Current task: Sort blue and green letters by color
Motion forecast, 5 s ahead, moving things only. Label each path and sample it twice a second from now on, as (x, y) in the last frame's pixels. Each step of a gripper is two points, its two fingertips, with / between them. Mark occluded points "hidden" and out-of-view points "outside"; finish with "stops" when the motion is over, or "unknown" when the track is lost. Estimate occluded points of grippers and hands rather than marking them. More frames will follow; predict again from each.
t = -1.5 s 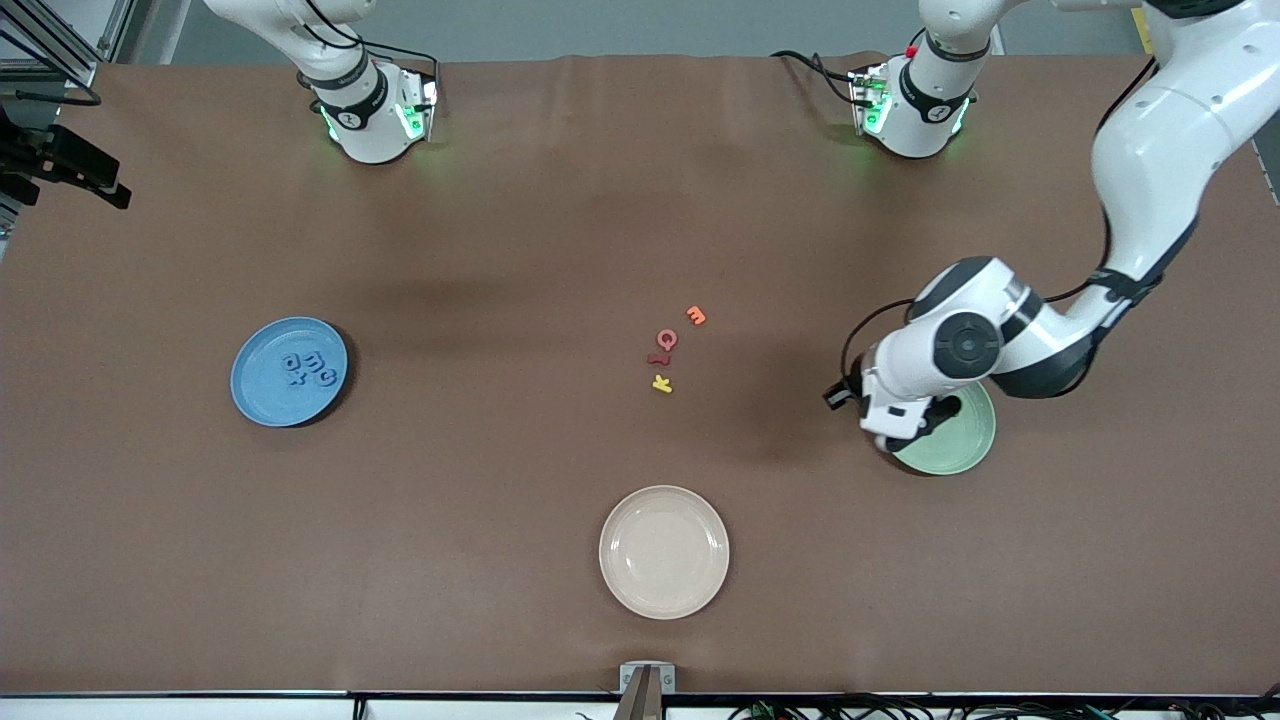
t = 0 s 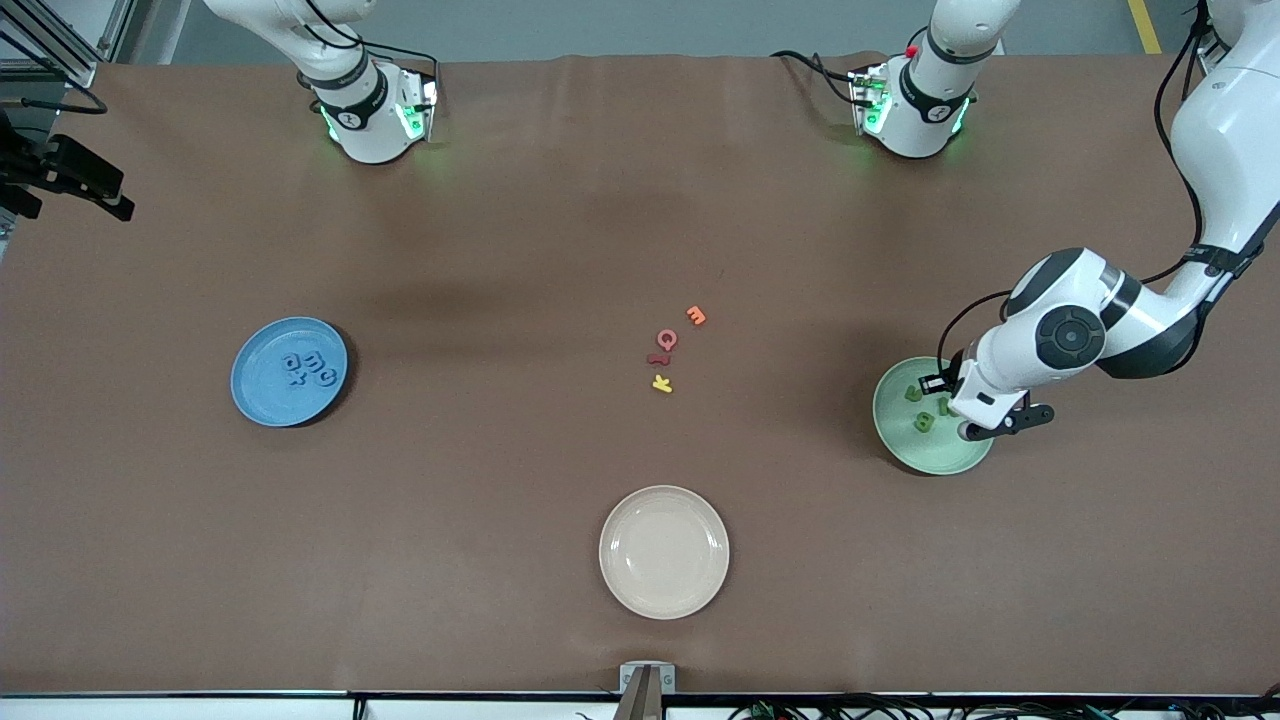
robot's left gripper: (935, 387)/(950, 383) (932, 387)/(953, 381) (924, 389)/(965, 378) (922, 392)/(972, 378) (926, 398)/(977, 383) (937, 386)/(989, 383) (952, 369)/(1006, 372) (977, 355)/(1032, 363) (1048, 310)/(1120, 312) (1125, 319)/(1206, 321) (1170, 300)/(1259, 305)
robot's right gripper: (42, 211)/(127, 213) (50, 227)/(134, 229) (54, 245)/(138, 247) (51, 229)/(135, 231) (57, 215)/(140, 217) stops

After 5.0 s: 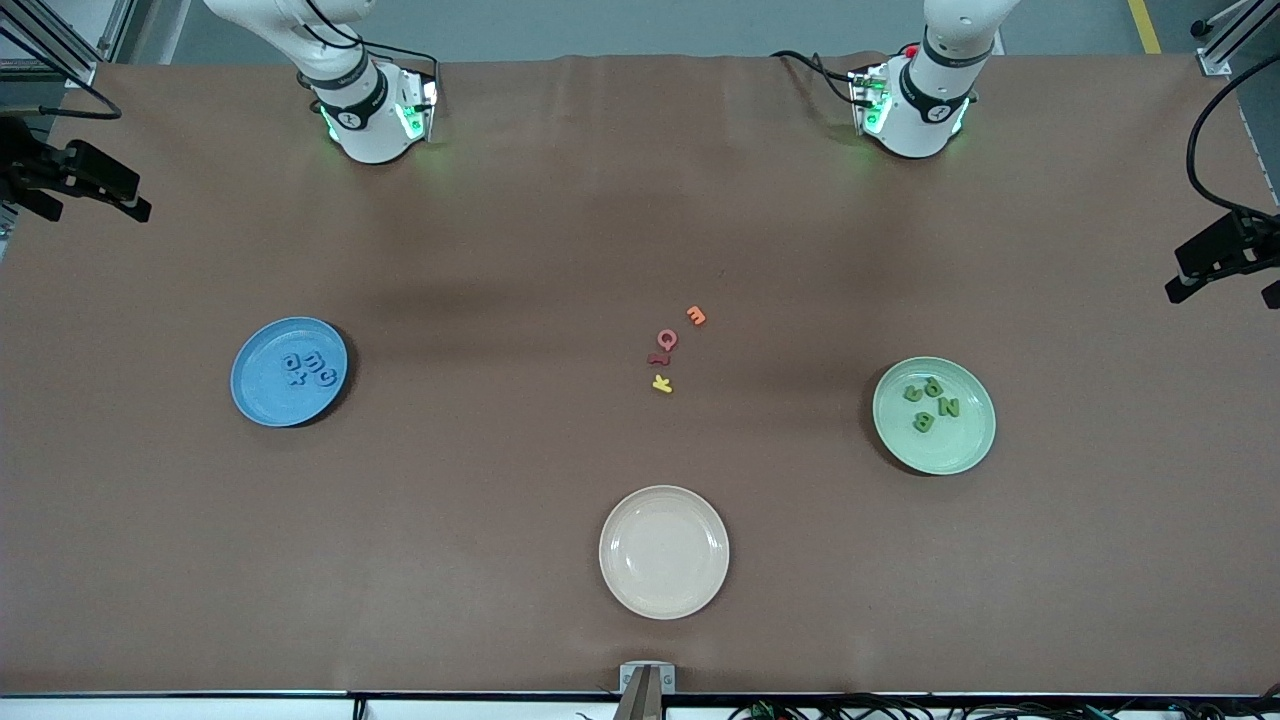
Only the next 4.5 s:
robot's left gripper: (1171, 298)/(1261, 302) (1158, 296)/(1246, 297) (1140, 305)/(1226, 307) (1140, 305)/(1225, 306) (1130, 282)/(1210, 282) (1146, 277)/(1229, 277) (1142, 294)/(1227, 295) (1144, 294)/(1229, 295) (1149, 291)/(1237, 293) (1130, 286)/(1217, 289)

